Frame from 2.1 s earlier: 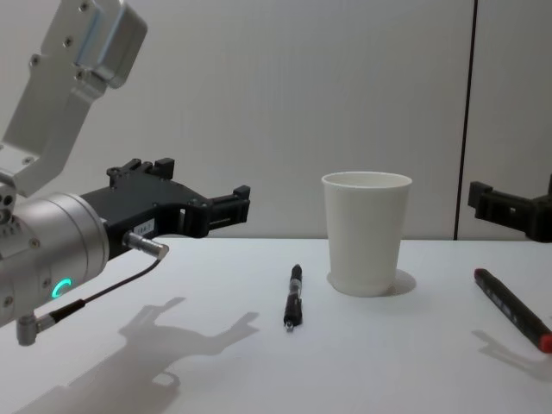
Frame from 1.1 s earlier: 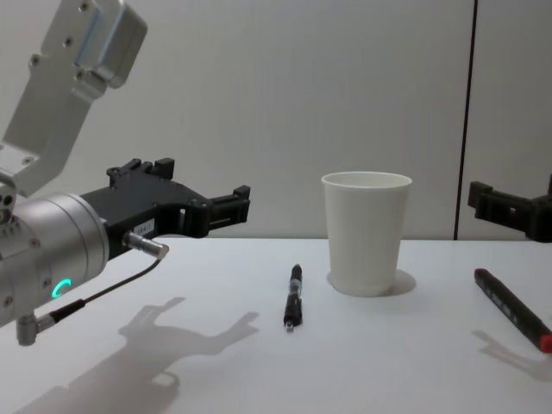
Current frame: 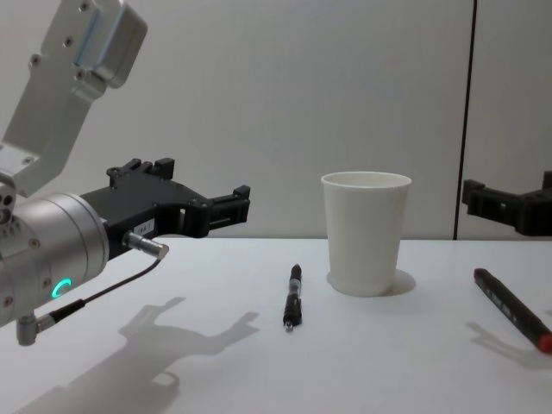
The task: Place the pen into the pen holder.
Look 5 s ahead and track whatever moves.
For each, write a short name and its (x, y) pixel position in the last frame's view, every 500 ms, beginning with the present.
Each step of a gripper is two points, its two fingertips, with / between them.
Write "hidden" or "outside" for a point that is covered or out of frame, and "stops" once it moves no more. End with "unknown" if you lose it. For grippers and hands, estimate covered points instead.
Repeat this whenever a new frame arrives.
black marker with red ends: (514, 310) (514, 310) (514, 310) (514, 310) (514, 310) (514, 310) (514, 310) (515, 311) (518, 312) (519, 306) (514, 290)
right gripper: (467, 191)/(549, 181) (457, 198)/(536, 190) (458, 210)/(536, 200) (455, 227)/(535, 217) (458, 252)/(537, 242) (456, 273)/(536, 263) (453, 278)/(528, 269) (457, 281)/(515, 274) (471, 282)/(500, 277) (475, 274)/(492, 270) (469, 255)/(487, 251)

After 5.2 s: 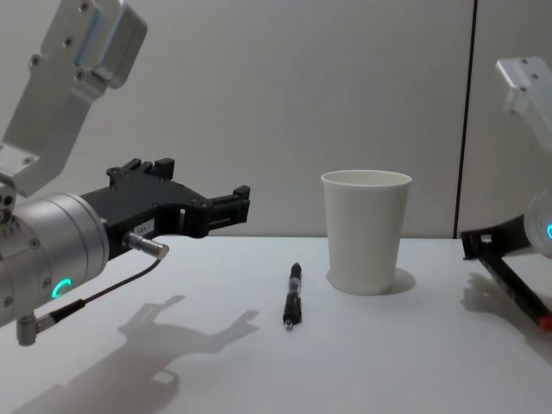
black marker with red ends: (512, 283) (501, 227) (490, 174) (450, 124) (401, 78) (371, 66) (360, 101) (357, 132) (359, 164) (361, 195) (361, 208)
right gripper: (467, 247)/(485, 243) (462, 192)/(480, 189) (455, 141)/(474, 138) (416, 91)/(436, 88) (367, 45)/(387, 41) (336, 36)/(356, 32) (324, 76)/(346, 71) (320, 106)/(345, 99) (322, 120)/(361, 110) (324, 135)/(378, 121) (326, 135)/(396, 119)

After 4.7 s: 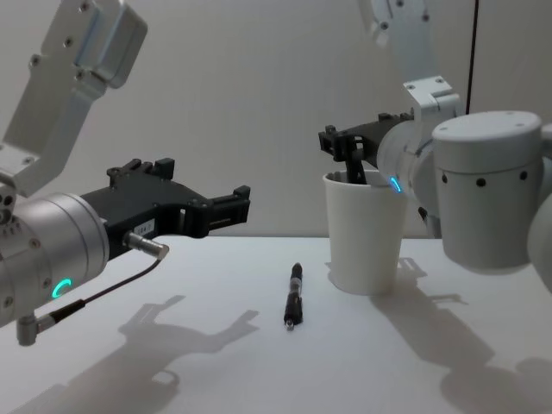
left gripper: (167, 166)/(244, 198) (167, 166)/(244, 198) (167, 166)/(244, 198) (167, 166)/(244, 198) (167, 166)/(244, 198) (167, 166)/(244, 198) (170, 166)/(246, 196) (173, 165)/(248, 195) (182, 172)/(255, 199) (198, 190)/(270, 211) (208, 216)/(279, 233)
right gripper: (325, 141)/(385, 125) (327, 132)/(403, 115) (403, 142)/(476, 126) (479, 152)/(549, 137) (511, 178)/(550, 168) (515, 184)/(550, 175) (500, 187)/(550, 178) (484, 191)/(550, 182) (475, 193)/(550, 184) stops

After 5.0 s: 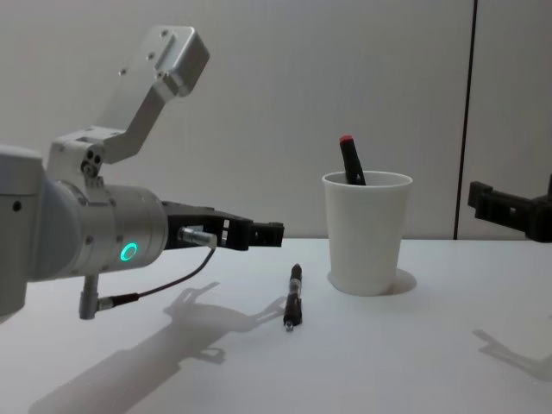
black ballpoint pen: (294, 297) (294, 297) (294, 297) (294, 297) (294, 297) (293, 297) (290, 296) (288, 295) (287, 295) stops
left gripper: (208, 216)/(279, 233) (216, 236)/(288, 251) (230, 251)/(303, 266) (240, 264)/(313, 278) (241, 277)/(314, 292) (243, 284)/(313, 298) (252, 287)/(306, 297) (256, 288)/(302, 296) (260, 289)/(299, 296) (263, 290)/(296, 296) (267, 291)/(292, 295)

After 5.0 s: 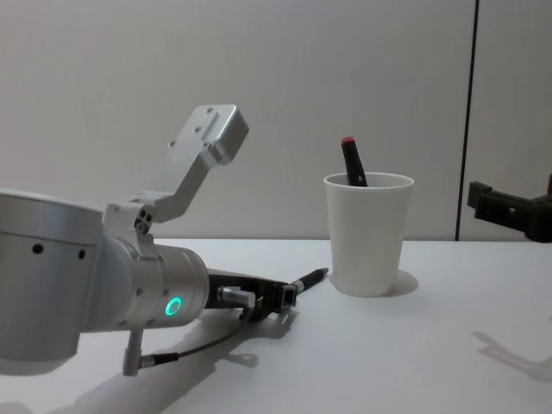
black ballpoint pen: (283, 294) (280, 294) (277, 293) (275, 293) (263, 272) (241, 209) (227, 138) (252, 101) (277, 64) (298, 35) (306, 41)
left gripper: (267, 291)/(292, 295) (270, 291)/(289, 295) (273, 291)/(285, 295) (272, 292)/(283, 295) (259, 270)/(270, 274) (232, 209)/(246, 213) (214, 138)/(231, 143) (239, 97)/(258, 102) (264, 56)/(284, 61) (286, 24)/(307, 29) (293, 29)/(314, 35)
right gripper: (474, 193)/(550, 184) (474, 193)/(550, 184) (474, 193)/(550, 184) (474, 193)/(550, 184) (474, 193)/(550, 184) (474, 193)/(550, 183) (467, 182)/(542, 176) (429, 131)/(493, 141) (390, 80)/(444, 106) (358, 36)/(403, 74) (351, 23)/(392, 54)

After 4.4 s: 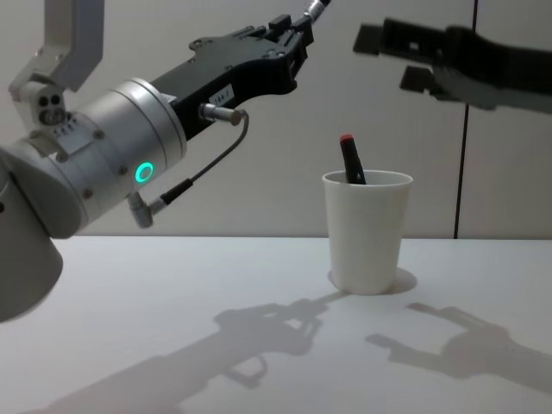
black ballpoint pen: (297, 34) (304, 40) (312, 46) (320, 53) (320, 49) stops
left gripper: (285, 22)/(305, 28) (292, 28)/(313, 34) (299, 34)/(320, 40) (306, 40)/(327, 46) (306, 37)/(327, 43) (306, 34)/(327, 40) stops
right gripper: (360, 39)/(405, 78) (353, 26)/(394, 58) (346, 13)/(384, 37) (339, 0)/(373, 16) (331, 0)/(361, 33) (323, 0)/(350, 45) (323, 0)/(350, 36) (322, 0)/(348, 32) (325, 0)/(344, 24) (329, 0)/(340, 13) (332, 0)/(338, 6)

